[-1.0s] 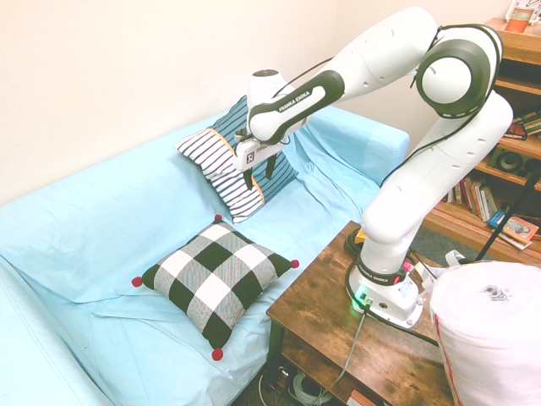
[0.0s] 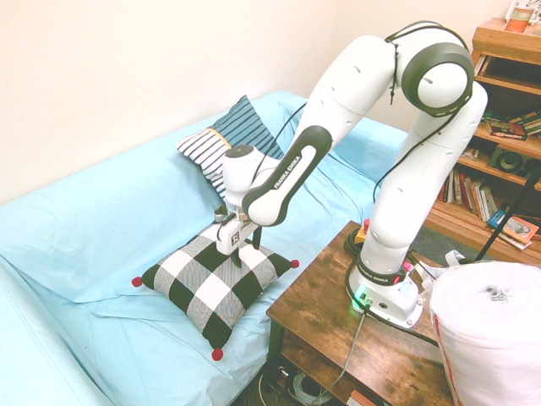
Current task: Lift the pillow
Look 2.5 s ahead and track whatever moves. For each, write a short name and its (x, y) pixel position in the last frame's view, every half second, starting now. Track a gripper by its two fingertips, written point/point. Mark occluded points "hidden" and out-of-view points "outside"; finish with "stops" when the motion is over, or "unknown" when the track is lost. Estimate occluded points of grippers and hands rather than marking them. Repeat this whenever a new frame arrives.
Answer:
black and white checkered pillow: (216, 280) (216, 280) (216, 280) (209, 277) (192, 254) (166, 236)
robot gripper: (239, 267)/(257, 250) (249, 289)/(266, 271) (258, 310)/(275, 292) (246, 300)/(264, 283) (211, 258)/(230, 243) (171, 218)/(191, 206)

